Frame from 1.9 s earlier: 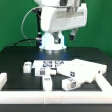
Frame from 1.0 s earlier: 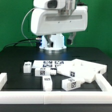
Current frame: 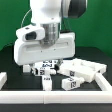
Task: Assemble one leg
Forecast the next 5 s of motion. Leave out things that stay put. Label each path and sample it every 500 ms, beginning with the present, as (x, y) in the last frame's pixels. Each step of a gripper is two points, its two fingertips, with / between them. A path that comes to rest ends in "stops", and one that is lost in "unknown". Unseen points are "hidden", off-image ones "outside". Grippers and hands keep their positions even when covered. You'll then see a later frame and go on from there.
white table leg with tags: (47, 83) (47, 83) (47, 83) (42, 82) (30, 80) (19, 81) stops
gripper: (37, 75)/(55, 71) (36, 78)/(54, 75) (37, 85)/(53, 82) (41, 84)/(48, 82) (20, 80)/(27, 79) (13, 82)/(23, 81) (18, 71)/(36, 69) (35, 70)/(54, 69) (47, 67)/(66, 68) (54, 69)/(74, 71) (61, 83)/(78, 86)

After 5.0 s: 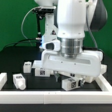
white table leg with tags: (73, 84) (71, 82) (62, 75) (52, 66) (47, 61) (47, 58) (46, 58) (46, 64) (46, 65) stops
gripper: (61, 83)/(78, 86) (64, 84)/(75, 86) (47, 74)/(55, 74) (46, 74)/(54, 74) (43, 63)/(51, 63) (43, 58)/(50, 58) (42, 58)/(49, 58) (42, 67)/(48, 67) (41, 67)/(49, 68) (44, 57)/(58, 57) (59, 58)/(73, 59)

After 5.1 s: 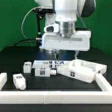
white square tabletop: (82, 70) (82, 70) (82, 70) (81, 62) (78, 56) (72, 54) (73, 58) (75, 66) (77, 75) (81, 84) (80, 84)
gripper: (58, 58)/(73, 59) (59, 65)/(72, 68) (64, 67)/(68, 67) (63, 61)/(64, 61) (60, 55)/(61, 55) (51, 55)/(52, 55) (51, 58)/(52, 58) (49, 67)/(51, 67) (52, 75)/(53, 75) (55, 84)/(57, 85) (52, 85)/(59, 85)

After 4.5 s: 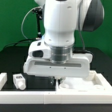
gripper: (55, 84)/(57, 85) (52, 85)/(59, 85) (33, 62)/(51, 62) (32, 62)/(51, 62) (24, 57)/(42, 57) (18, 55)/(33, 55) (17, 56)/(33, 56) (19, 61)/(34, 59) (19, 64)/(33, 64) (19, 65)/(33, 65) (23, 65)/(29, 65)

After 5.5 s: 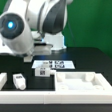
white table leg with tags: (28, 56) (34, 53) (43, 49) (54, 44) (66, 45) (77, 49) (83, 51) (93, 64) (98, 71) (100, 77) (100, 79)
gripper: (24, 55)/(31, 55) (27, 53)/(34, 53) (41, 37)/(49, 37) (42, 40)/(50, 40) (62, 35)/(71, 35) (71, 40)/(80, 40) (78, 44)/(87, 44) (90, 58)/(99, 58) (93, 65)/(102, 65) (95, 70)/(104, 70) (95, 72)/(104, 72)

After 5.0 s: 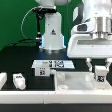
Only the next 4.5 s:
gripper: (95, 72)/(104, 72) (87, 70)/(107, 70) (86, 69)/(108, 70) (89, 75)/(111, 76) (98, 75)/(103, 76) (101, 77)/(101, 77) (100, 71)/(105, 71) (92, 67)/(111, 67) (91, 75)/(109, 74) (96, 74)/(105, 75)

